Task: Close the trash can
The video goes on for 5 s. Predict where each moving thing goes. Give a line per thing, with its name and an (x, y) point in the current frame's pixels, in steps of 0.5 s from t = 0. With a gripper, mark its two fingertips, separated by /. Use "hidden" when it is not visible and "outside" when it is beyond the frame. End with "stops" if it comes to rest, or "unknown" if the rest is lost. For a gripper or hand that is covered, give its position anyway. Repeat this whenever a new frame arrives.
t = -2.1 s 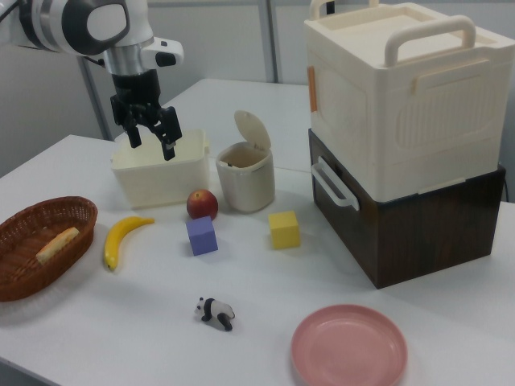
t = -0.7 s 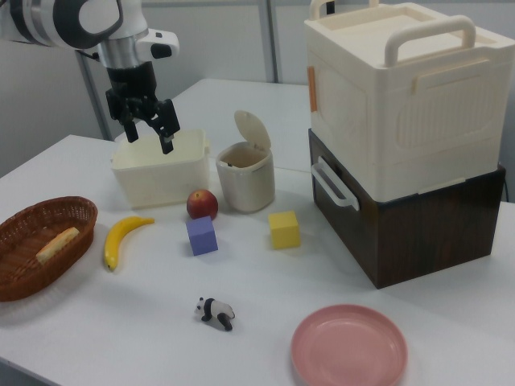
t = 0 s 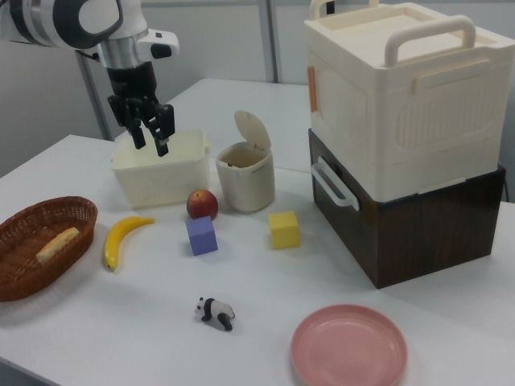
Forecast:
gripper: (165, 154)/(142, 147) (155, 153)/(154, 153) (161, 149)/(160, 149) (215, 128)/(215, 128) (246, 110)/(246, 110) (254, 92)/(254, 92) (256, 86)/(255, 86) (253, 90)/(253, 90) (250, 102)/(249, 102) (251, 105)/(250, 105) (252, 112)/(252, 112)

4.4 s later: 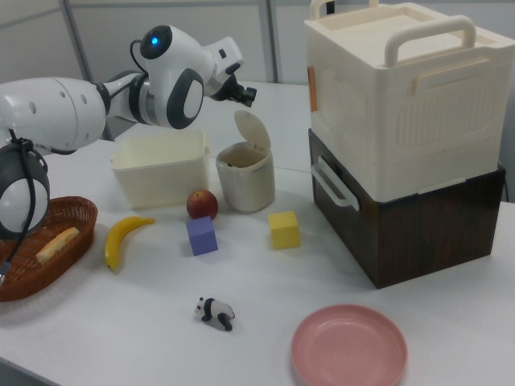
cream trash can lid: (253, 130) (252, 131) (251, 131) (249, 133) (246, 135) (244, 141) (243, 147) (243, 151) (244, 154) stops
gripper: (250, 104)/(250, 104) (252, 112)/(252, 112) (254, 113)/(253, 113) (255, 118)/(254, 118) (253, 127)/(253, 127) (245, 137)/(245, 137) (243, 146)/(243, 146) (242, 154)/(242, 154) (241, 158)/(241, 158) stops

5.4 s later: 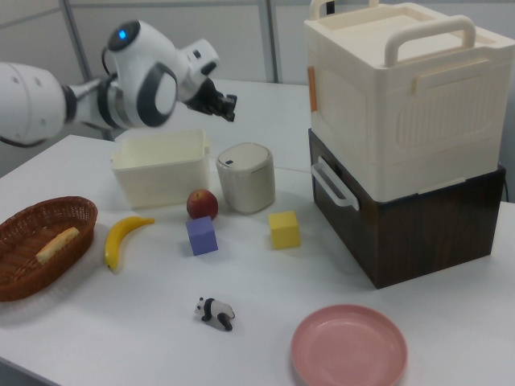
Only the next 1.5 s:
gripper: (233, 119)/(233, 119) (184, 149)/(182, 148) (177, 156)/(149, 150) (182, 159)/(149, 150)

